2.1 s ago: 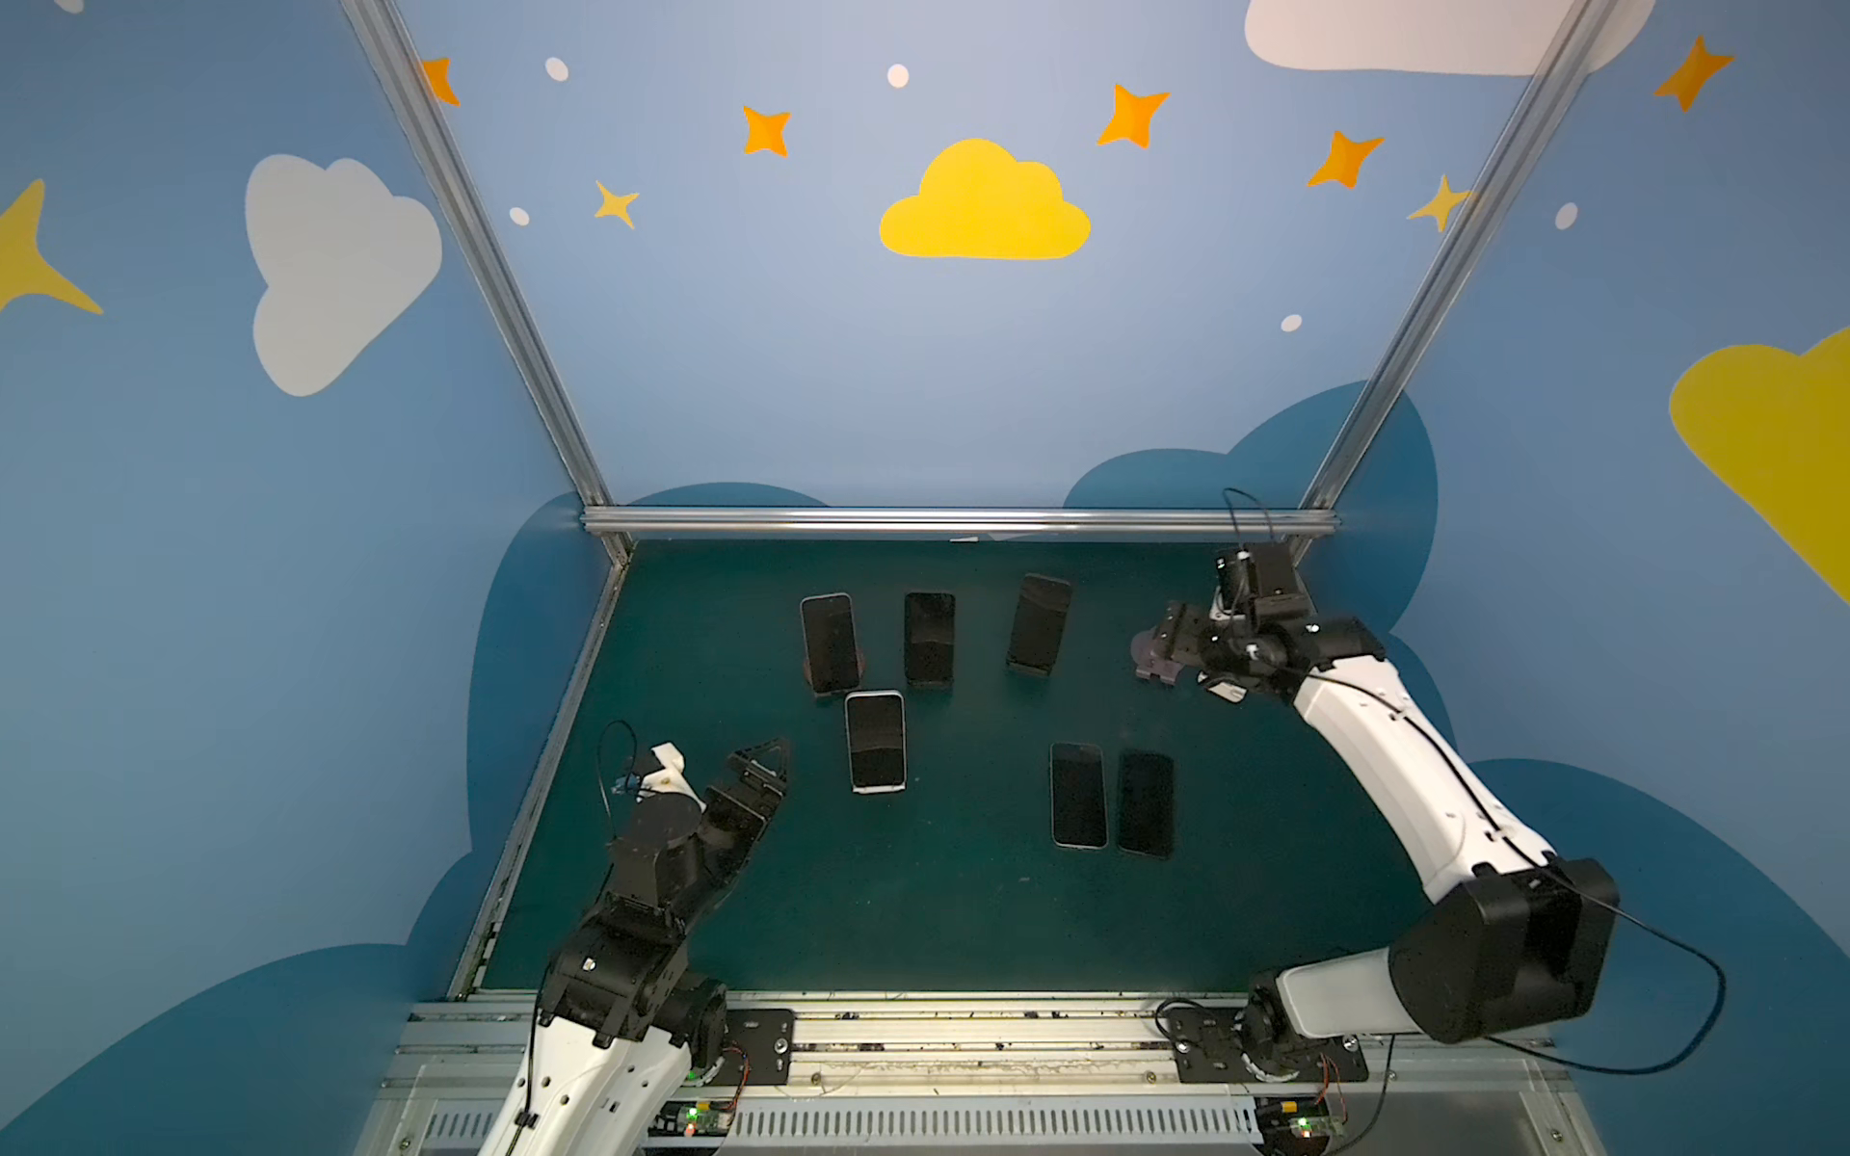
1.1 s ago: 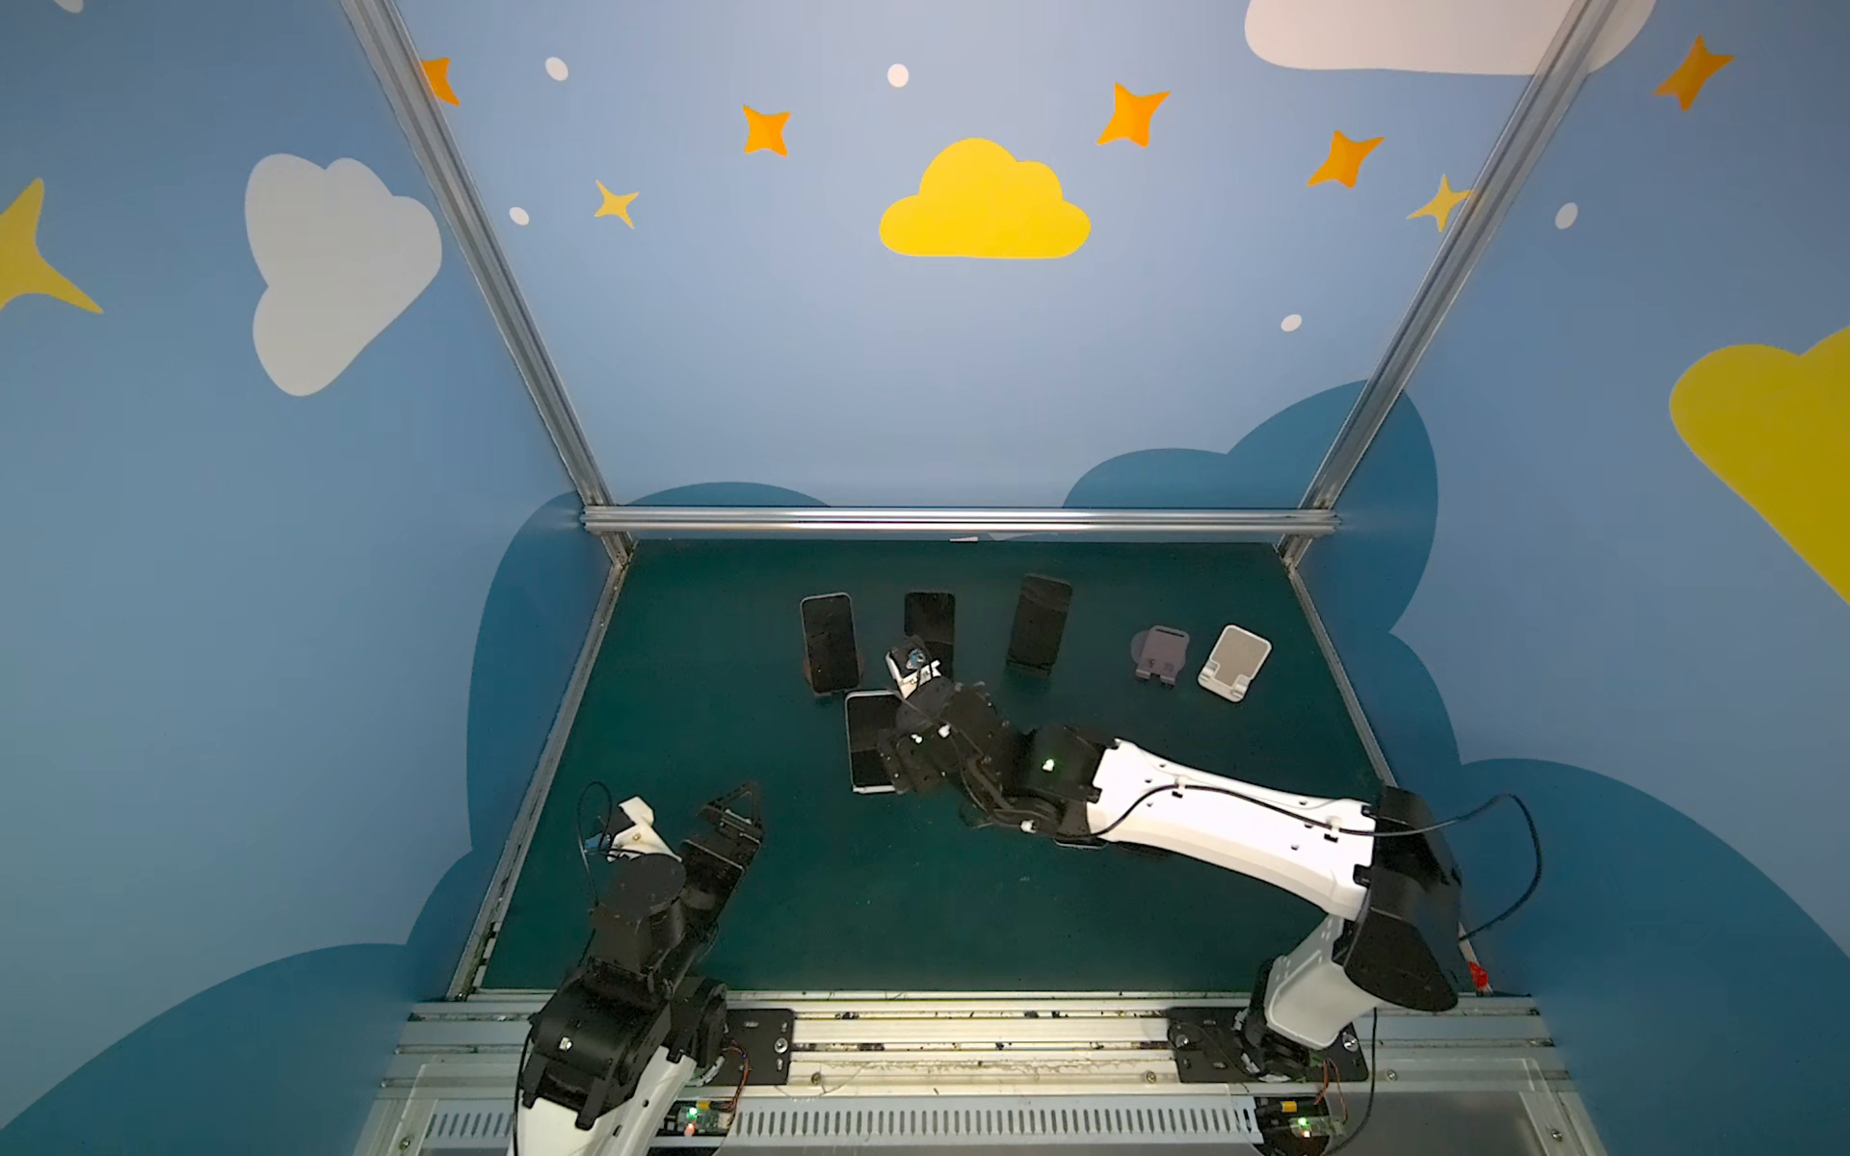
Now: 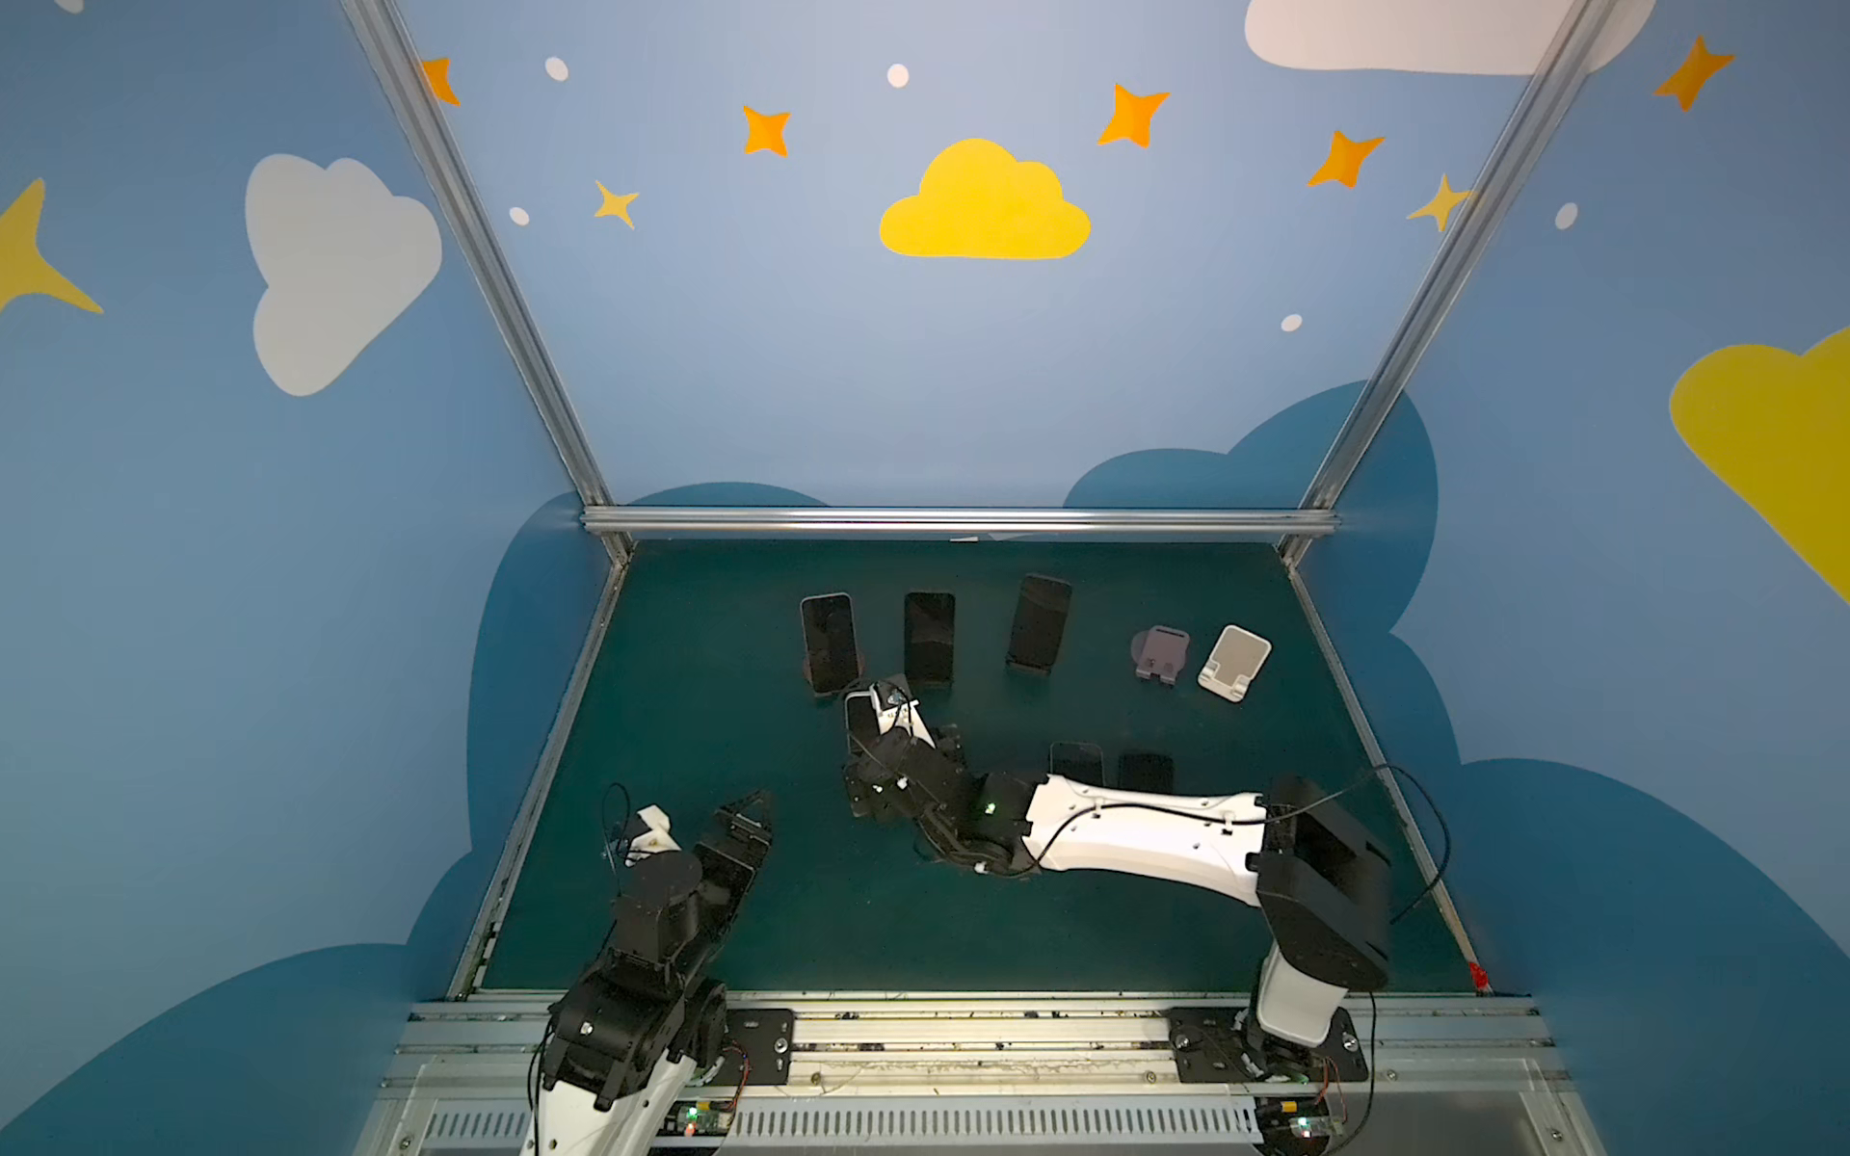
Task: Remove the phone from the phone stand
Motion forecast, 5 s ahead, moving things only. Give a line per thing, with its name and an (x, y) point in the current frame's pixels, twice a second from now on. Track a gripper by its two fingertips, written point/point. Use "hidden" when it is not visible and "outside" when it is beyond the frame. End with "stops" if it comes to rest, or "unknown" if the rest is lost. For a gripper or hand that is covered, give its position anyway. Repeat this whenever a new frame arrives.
white-edged phone: (876, 740) (876, 740) (876, 740) (876, 740) (876, 740) (876, 740) (876, 740) (876, 740) (882, 743) (903, 744) (951, 753)
right gripper: (853, 795)/(919, 775) (856, 795)/(919, 775) (846, 790)/(913, 767) (841, 778)/(910, 758) (842, 768)/(908, 751) (844, 763)/(908, 751) (845, 763)/(908, 751) (848, 764)/(908, 753) (853, 769)/(913, 758) (874, 773)/(935, 761) (924, 779)/(983, 768)

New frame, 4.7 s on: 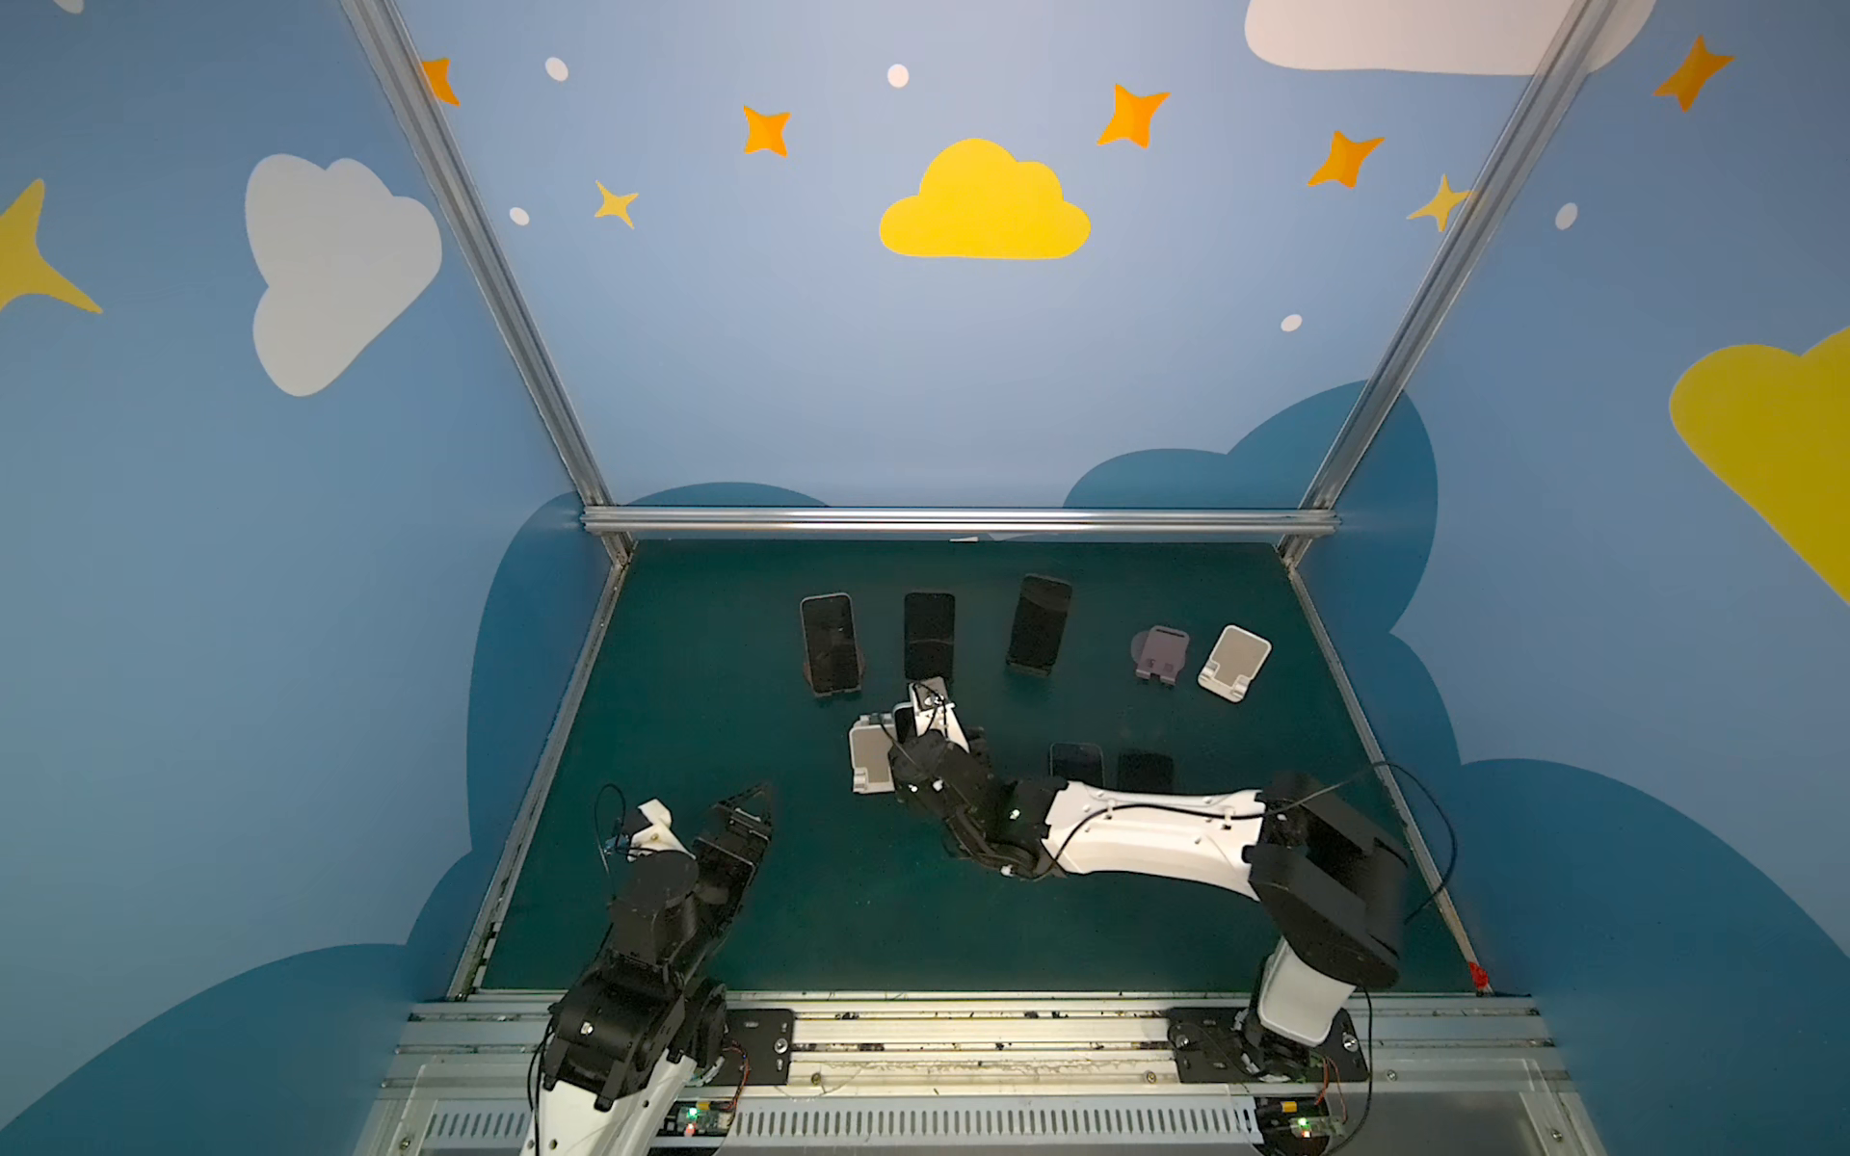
white-edged phone: (922, 746) (971, 758) (1007, 775) (1012, 791) (1003, 795) stops
white phone stand: (876, 754) (876, 754) (876, 754) (876, 754) (876, 754) (876, 754) (876, 754) (876, 754) (878, 752) (893, 741) (1009, 731)
left gripper: (749, 783)/(781, 798) (769, 763)/(800, 781) (784, 747)/(816, 767) (790, 736)/(823, 758) (792, 729)/(827, 752) (787, 726)/(822, 749) (772, 735)/(807, 753) (757, 762)/(790, 773) (762, 751)/(794, 762) (785, 727)/(817, 740) (813, 701)/(845, 717)
right gripper: (893, 775)/(954, 763) (944, 782)/(1003, 772) (980, 785)/(1039, 780) (984, 781)/(1045, 781) (975, 775)/(1040, 775) (969, 775)/(1045, 775) (938, 763)/(989, 756) (861, 758)/(916, 751) (850, 757)/(904, 751) (868, 750)/(919, 743) (986, 742)/(1035, 739)

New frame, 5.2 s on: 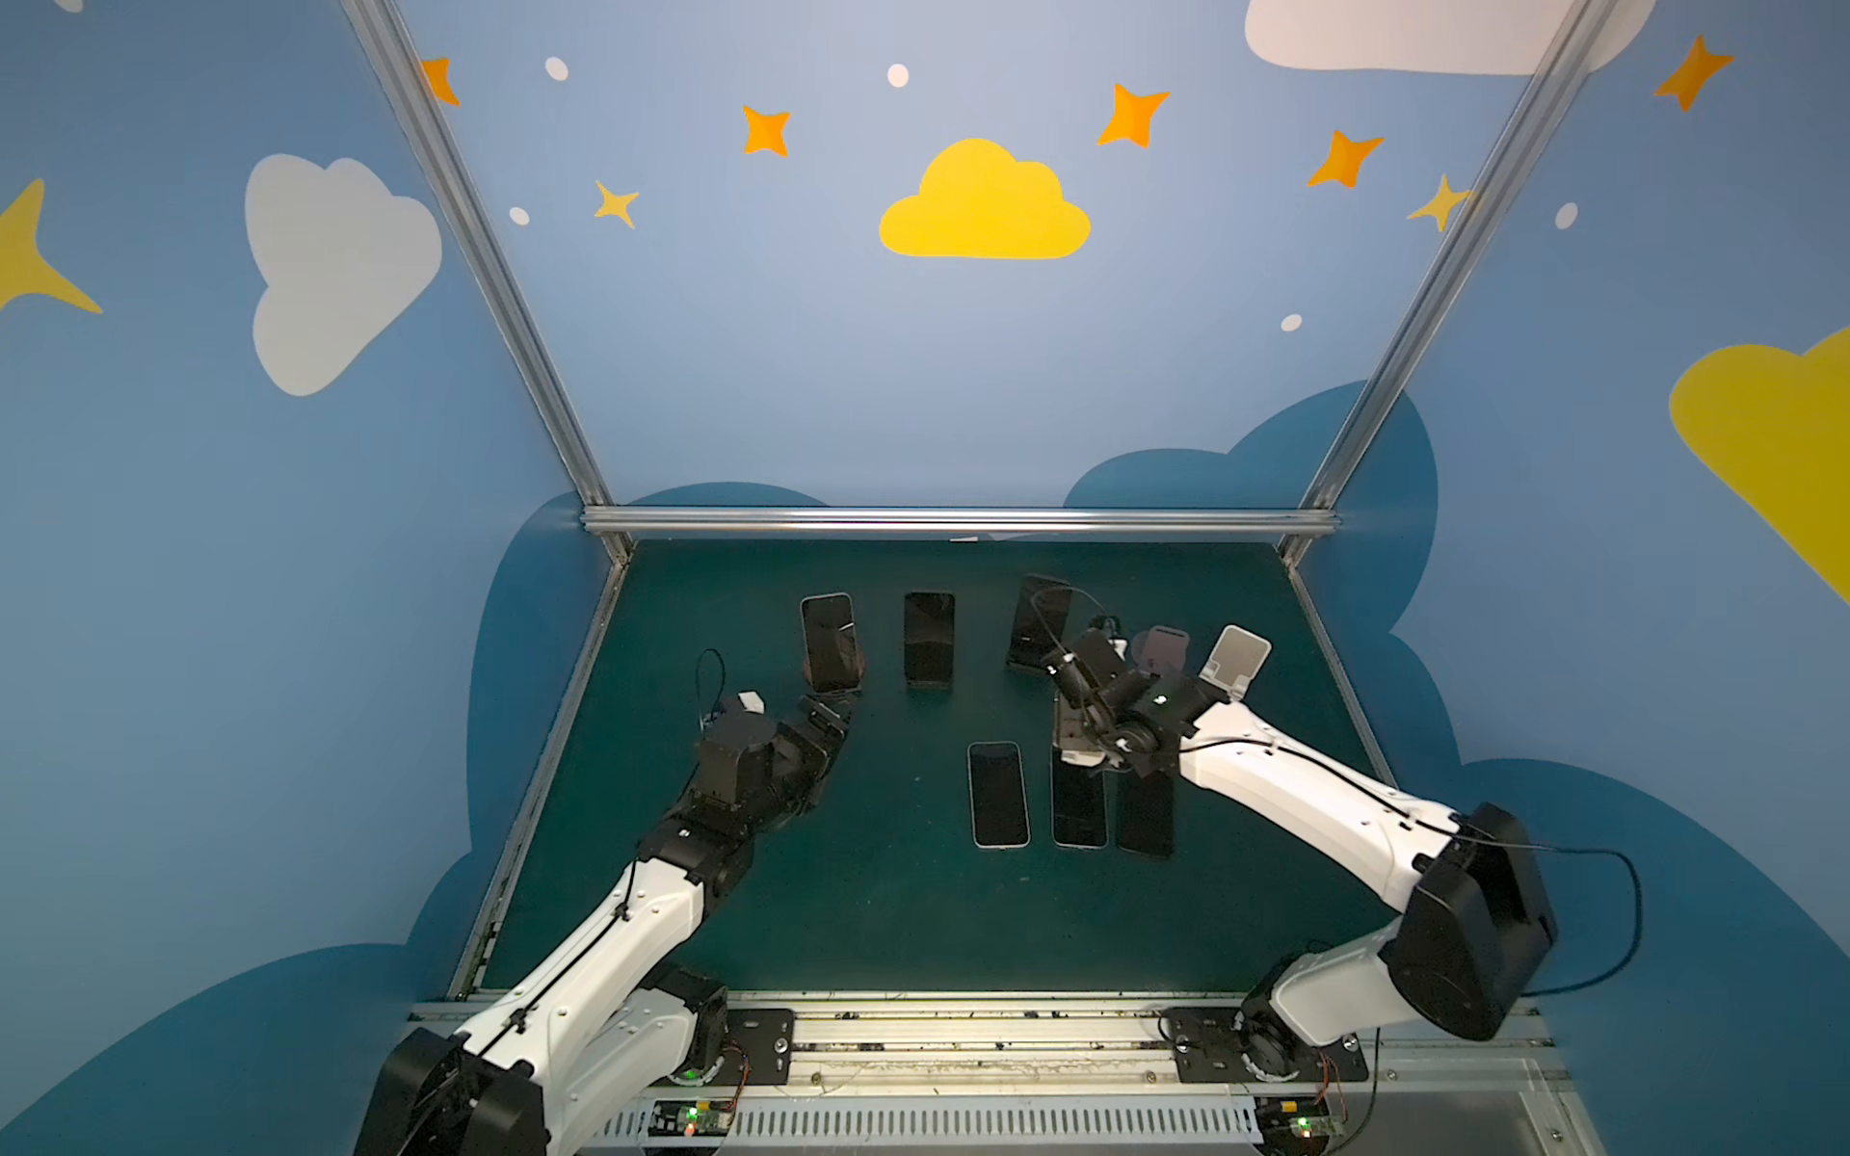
white phone stand: (1081, 728) (1158, 715) (1235, 702) (1283, 696) (1290, 701) stops
left gripper: (824, 691)/(856, 708) (831, 675)/(862, 692) (837, 660)/(869, 677) (840, 647)/(872, 665) (838, 637)/(871, 658) (834, 635)/(871, 656) (824, 658)/(874, 670) (824, 668)/(881, 675) (824, 668)/(882, 673) (812, 662)/(876, 668) (809, 662)/(873, 668)
right gripper: (1058, 740)/(1107, 740) (1136, 714)/(1183, 725) (1214, 689)/(1258, 711) (1266, 672)/(1308, 701) (1279, 668)/(1318, 699) (1254, 681)/(1287, 704) (1079, 762)/(1091, 740) (984, 783)/(992, 745) (963, 775)/(974, 737) (948, 766)/(963, 734) (945, 763)/(960, 734)

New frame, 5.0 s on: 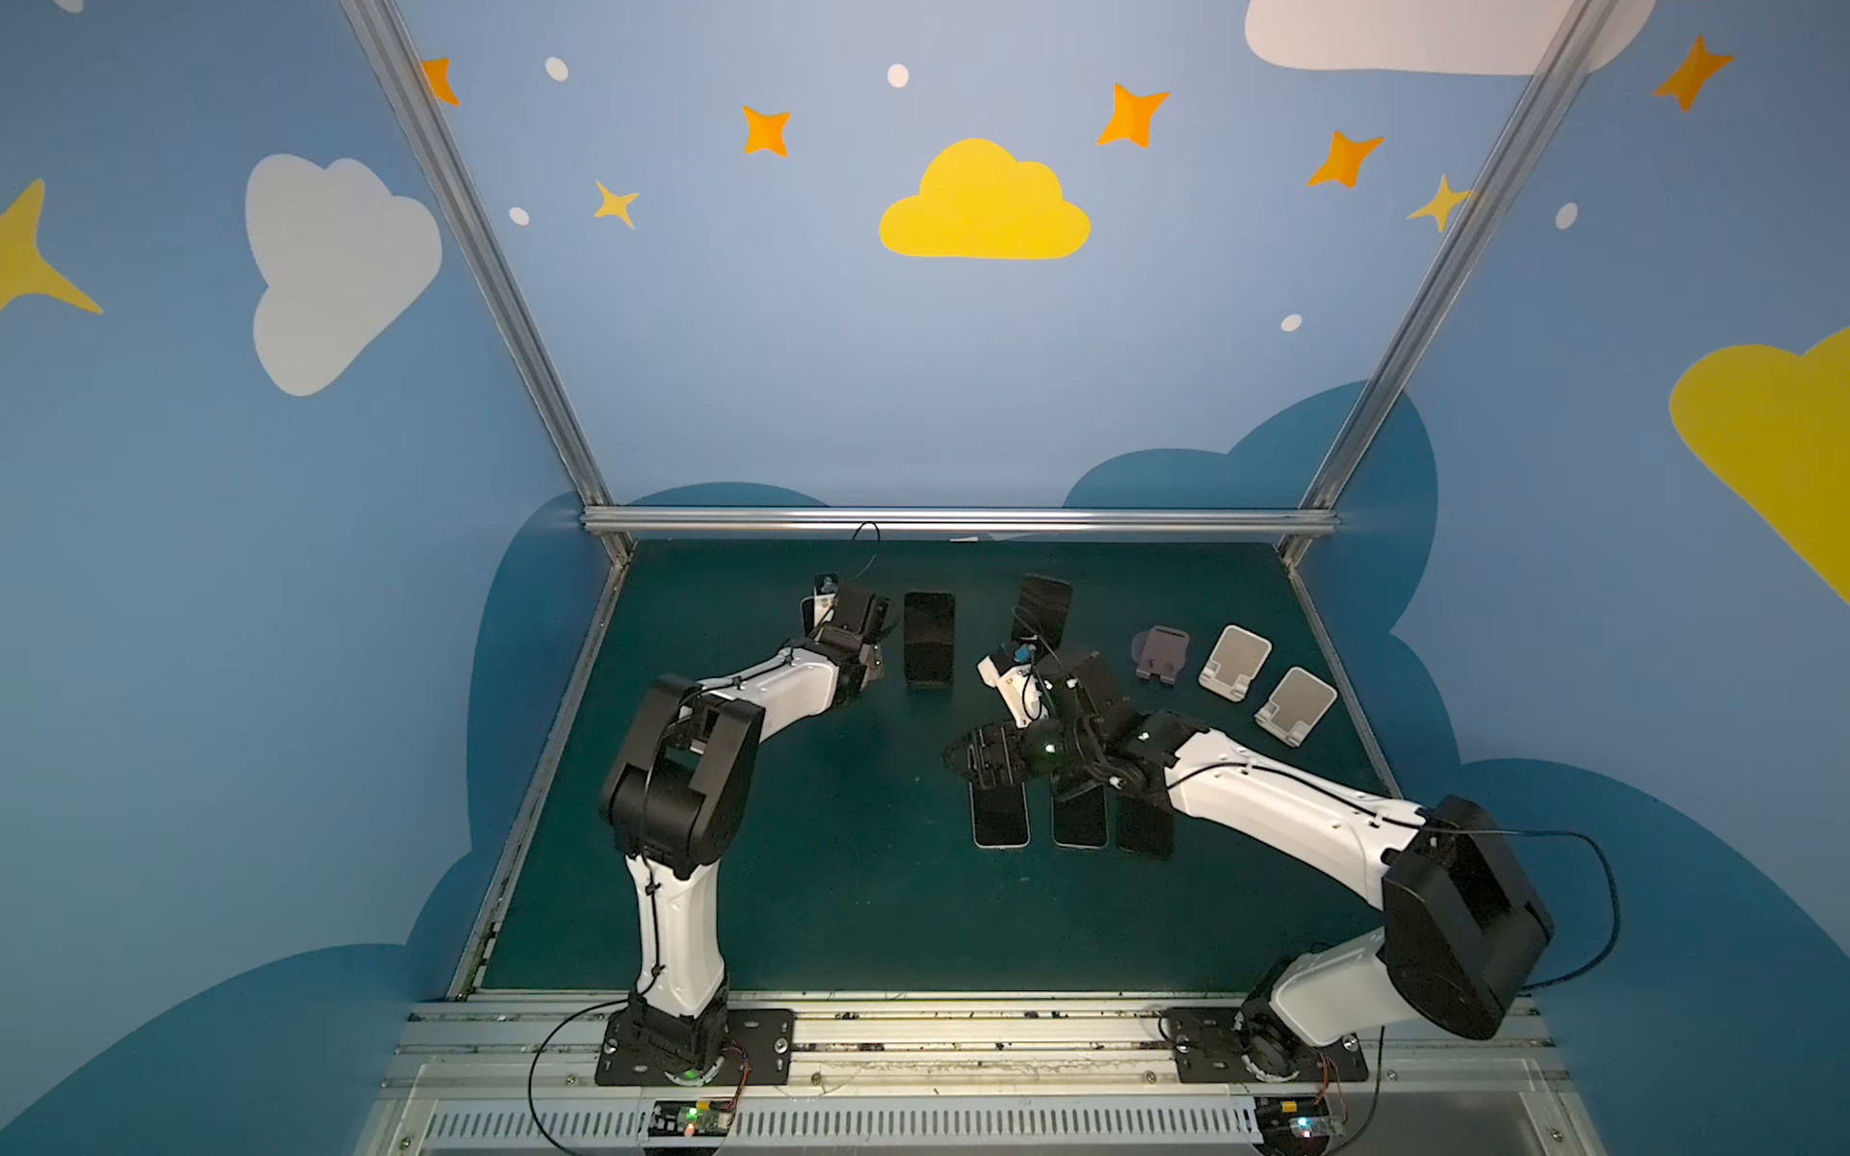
black phone: (830, 642) (830, 642) (830, 642) (832, 642) (830, 642) (861, 668) (905, 757) (916, 791) (928, 801) stops
left gripper: (809, 662)/(873, 668) (806, 659)/(867, 662) (806, 659)/(861, 659) (809, 659)/(864, 659) (806, 656)/(861, 656) (838, 679)/(893, 685) (882, 772)/(936, 777) (889, 792)/(948, 801) (899, 795)/(960, 801) stops
right gripper: (945, 763)/(960, 734) (945, 763)/(960, 734) (945, 763)/(960, 734) (945, 766)/(960, 734) (951, 766)/(966, 731) (1012, 749)/(1017, 714) (1044, 763)/(1049, 725) (1078, 775)/(1084, 737) (1090, 777)/(1096, 740) stops

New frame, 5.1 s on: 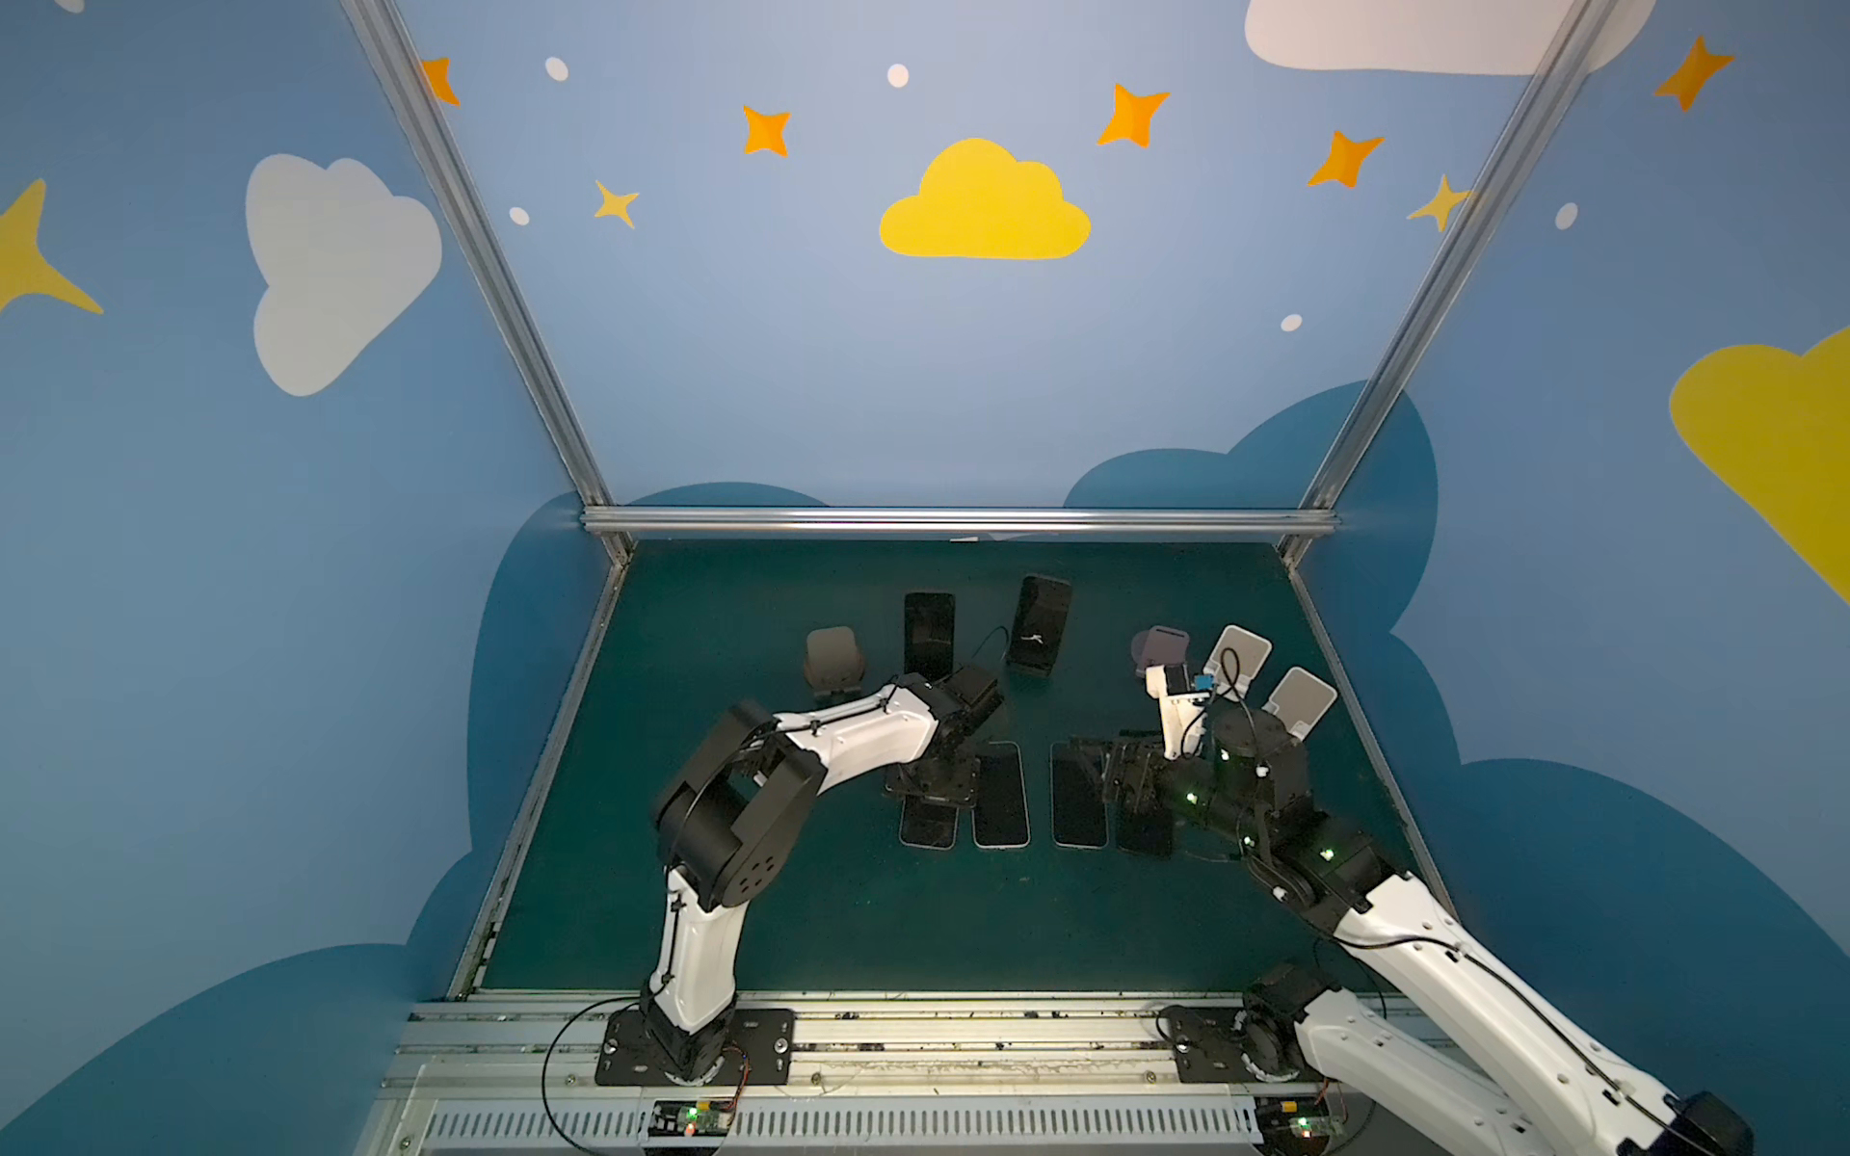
dark grey phone stand: (832, 665) (832, 665) (832, 665) (832, 665) (832, 665) (832, 665) (832, 665) (831, 670) (831, 684) (844, 690) (981, 663)
left gripper: (896, 789)/(968, 795) (889, 784)/(970, 791) (873, 768)/(945, 783) (801, 740)/(837, 777) (744, 778)/(776, 810) (751, 783)/(783, 815) (754, 778)/(786, 810) (754, 774)/(786, 805) (754, 769)/(786, 801) (754, 762)/(786, 793) (778, 742)/(809, 776)
right gripper: (1101, 783)/(1107, 743) (1098, 778)/(1103, 738) (1067, 769)/(1072, 728) (934, 749)/(938, 705) (817, 712)/(816, 669) (809, 705)/(818, 662) (808, 698)/(826, 664) (812, 703)/(830, 674) (820, 721)/(836, 692) (842, 732)/(857, 703) (979, 713)/(993, 684)

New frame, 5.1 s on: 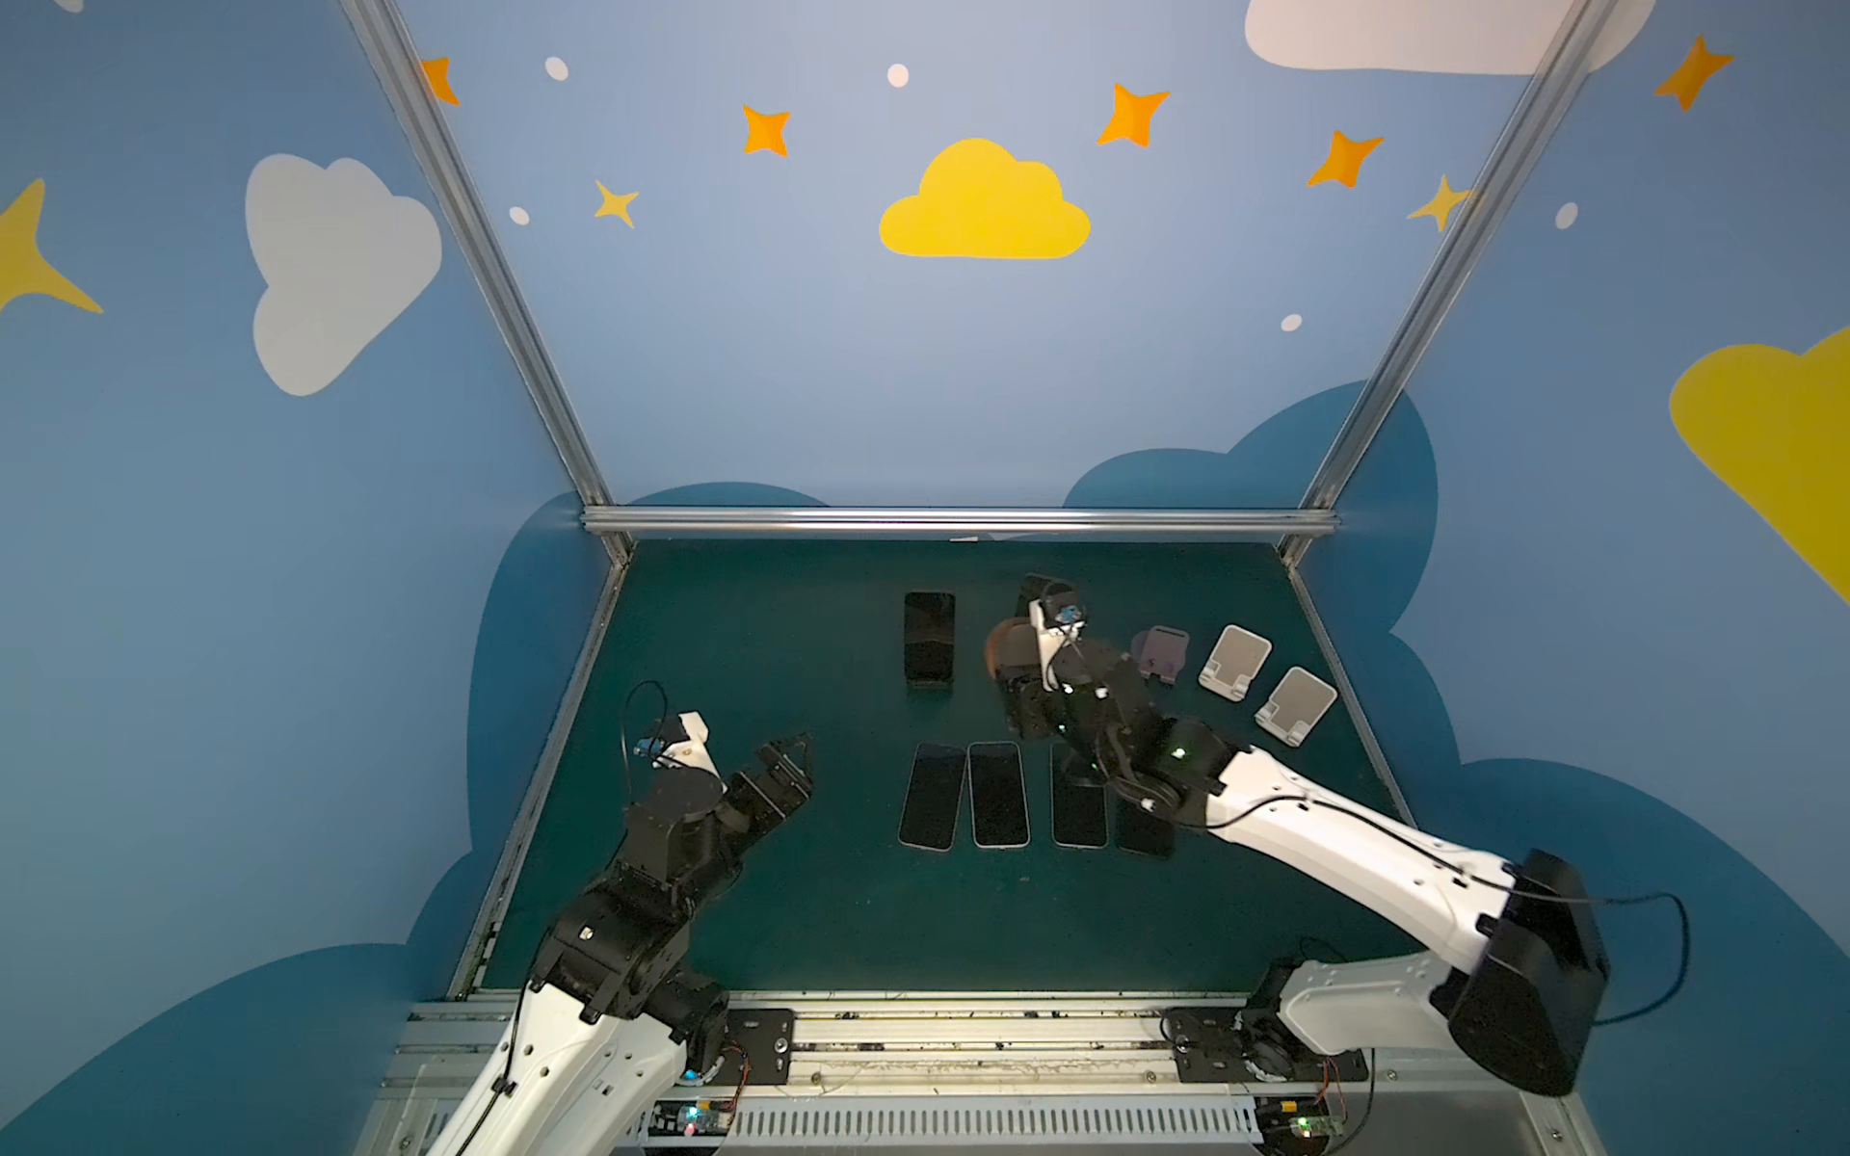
dark grey phone stand: (1015, 656) (1084, 667) (1116, 674) stops
left gripper: (783, 737)/(815, 772) (795, 728)/(826, 762) (803, 721)/(834, 755) (806, 717)/(838, 751) (812, 726)/(843, 761) (817, 734)/(843, 765) (804, 721)/(826, 746) (792, 714)/(815, 737) stops
right gripper: (1012, 708)/(1026, 679) (1066, 701)/(1090, 685) (1090, 694)/(1121, 687) (1078, 688)/(1113, 685) (1067, 679)/(1112, 681) (1040, 650)/(1082, 653) (1013, 628)/(1058, 629) stops

